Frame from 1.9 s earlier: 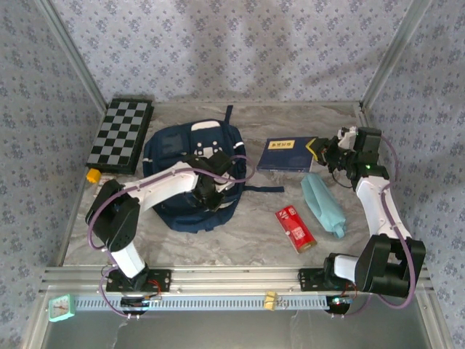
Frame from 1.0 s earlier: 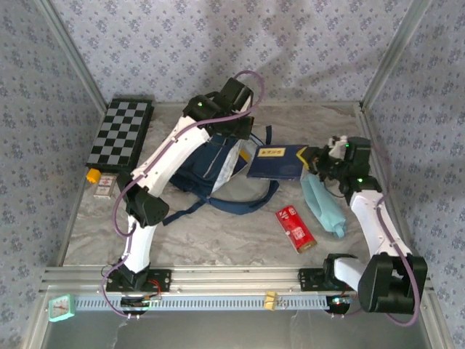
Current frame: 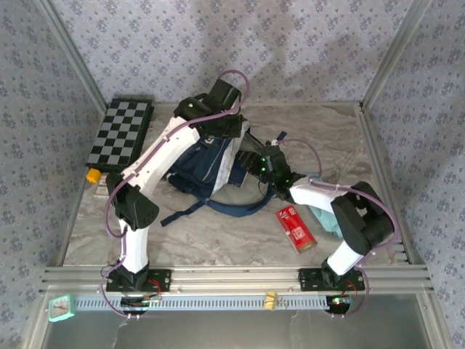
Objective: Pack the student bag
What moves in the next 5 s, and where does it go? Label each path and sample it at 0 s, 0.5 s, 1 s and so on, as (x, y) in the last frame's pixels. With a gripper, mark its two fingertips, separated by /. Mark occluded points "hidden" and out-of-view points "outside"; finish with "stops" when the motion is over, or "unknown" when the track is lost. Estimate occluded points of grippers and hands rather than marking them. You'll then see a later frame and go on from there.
navy blue backpack: (219, 171) (219, 171) (219, 170) (220, 168) (215, 164) (215, 164) (215, 163) (213, 161) (209, 156) (206, 150) (206, 150)
left gripper: (238, 135)/(235, 137) (238, 136)/(234, 138) (239, 136)/(236, 140) (233, 146)/(230, 157) (189, 177)/(182, 192) (195, 187)/(186, 204) (199, 193)/(190, 212) (200, 191)/(193, 206) (205, 187)/(199, 199) (211, 182)/(206, 193) (211, 182)/(206, 193)
right gripper: (237, 154)/(239, 161) (238, 154)/(242, 173) (244, 156)/(245, 165) (274, 157)/(273, 166) (254, 181)/(253, 192) (251, 183)/(250, 193) (249, 183)/(248, 193) (247, 176)/(246, 185) (247, 162)/(246, 171) (237, 162)/(237, 174) (218, 183)/(218, 196)

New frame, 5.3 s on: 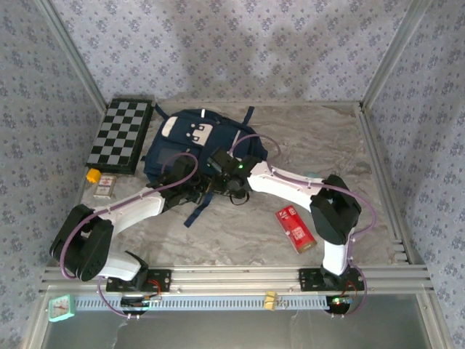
navy blue backpack: (206, 150) (206, 150) (205, 149) (204, 149) (204, 149) (204, 149) (203, 148) (202, 148) (202, 148) (209, 145) (216, 141)
left gripper: (211, 182)/(206, 193) (211, 181)/(206, 192) (211, 180)/(206, 191) (211, 179)/(206, 190) (210, 178)/(206, 189) (209, 178)/(205, 189) (207, 176)/(202, 188) (206, 176)/(201, 188) (203, 174)/(198, 186) (195, 161)/(192, 170) (191, 153)/(191, 160)
right gripper: (212, 182)/(214, 192) (221, 182)/(223, 193) (217, 184)/(221, 196) (213, 183)/(216, 194) (211, 181)/(214, 192) (216, 181)/(220, 192) (229, 179)/(231, 191) (224, 179)/(227, 191) (230, 180)/(233, 192) (227, 183)/(230, 195) (219, 185)/(223, 198)

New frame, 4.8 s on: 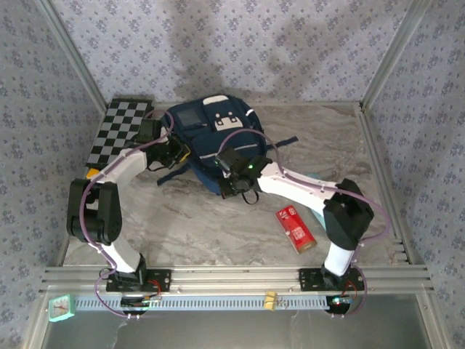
navy blue backpack: (216, 141) (215, 141) (215, 142) (214, 142) (214, 141) (213, 137) (214, 135) (214, 135) (213, 135) (211, 137) (206, 140)
left gripper: (187, 148)/(188, 155) (197, 160)/(196, 169) (207, 172)/(204, 182) (217, 184)/(212, 196) (212, 176)/(208, 185) (193, 159)/(191, 167) (190, 156)/(189, 162) (190, 156)/(189, 162) (189, 157)/(188, 163) (185, 159)/(184, 165) (175, 161)/(172, 170)
right gripper: (219, 185)/(223, 198) (219, 186)/(223, 198) (219, 186)/(222, 198) (219, 186)/(222, 198) (229, 184)/(232, 196) (238, 190)/(242, 206) (226, 178)/(230, 190) (221, 168)/(227, 181) (217, 165)/(225, 177) (216, 168)/(225, 179) (210, 175)/(217, 186)

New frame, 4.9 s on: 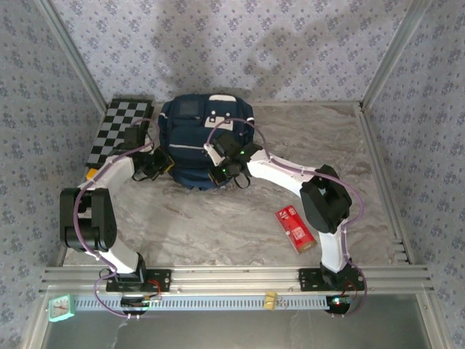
navy blue backpack: (206, 140) (205, 141) (205, 141) (205, 141) (205, 143) (204, 148) (204, 153) (202, 155) (199, 156) (197, 156) (195, 156)
left gripper: (172, 160)/(171, 167) (188, 163)/(179, 180) (202, 171)/(192, 192) (207, 175)/(200, 193) (204, 176)/(197, 190) (195, 174)/(190, 187) (174, 181)/(169, 190) (169, 182)/(163, 192) (164, 183)/(158, 193) (162, 183)/(154, 194) (165, 182)/(154, 196)
right gripper: (210, 174)/(217, 186) (208, 175)/(214, 187) (208, 178)/(214, 189) (209, 179)/(214, 190) (217, 177)/(221, 188) (235, 171)/(238, 182) (237, 176)/(240, 188) (229, 182)/(233, 193) (221, 188)/(225, 199) (220, 185)/(223, 196) (229, 169)/(231, 180)

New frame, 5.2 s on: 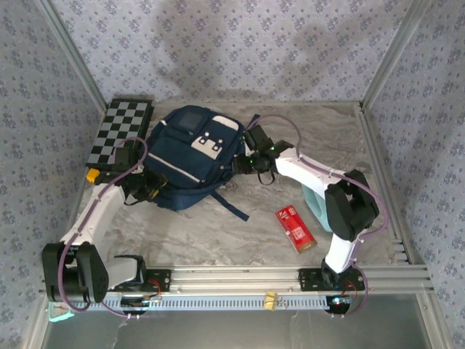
left gripper: (166, 181)/(153, 197) (188, 177)/(174, 194) (206, 171)/(192, 190) (207, 178)/(194, 200) (206, 186)/(195, 210) (201, 183)/(193, 200) (200, 178)/(192, 196) (200, 176)/(192, 194) stops
right gripper: (233, 163)/(235, 174) (228, 157)/(230, 168) (223, 151)/(225, 162) (226, 159)/(227, 171) (227, 171)/(229, 182) (217, 180)/(222, 192) (213, 177)/(219, 189) (217, 174)/(222, 185) (213, 180)/(220, 192) (212, 177)/(219, 189) (223, 175)/(231, 188)

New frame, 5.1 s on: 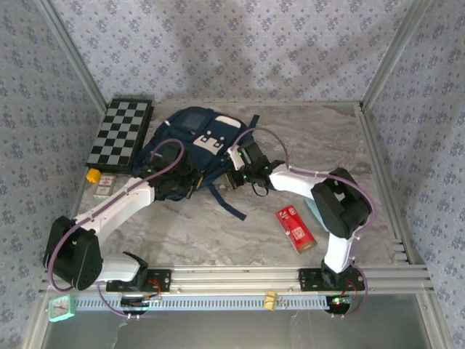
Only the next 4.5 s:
navy blue backpack: (191, 151) (195, 154) (198, 157) (201, 159) (198, 157) (212, 150) (217, 145) stops
left gripper: (203, 175)/(194, 193) (203, 181)/(193, 197) (203, 188)/(192, 202) (199, 198)/(187, 212) (192, 206)/(180, 217) (186, 184)/(177, 194) (208, 165)/(198, 177) (231, 155)/(222, 168) (232, 160)/(222, 171) (220, 170)/(210, 179)
right gripper: (226, 174)/(234, 188) (224, 168)/(237, 182) (222, 161)/(240, 177) (221, 157)/(240, 172) (231, 151)/(245, 166) (246, 146)/(256, 162) (244, 145)/(254, 165) (243, 140)/(252, 160) (240, 141)/(249, 163) (235, 148)/(246, 172)

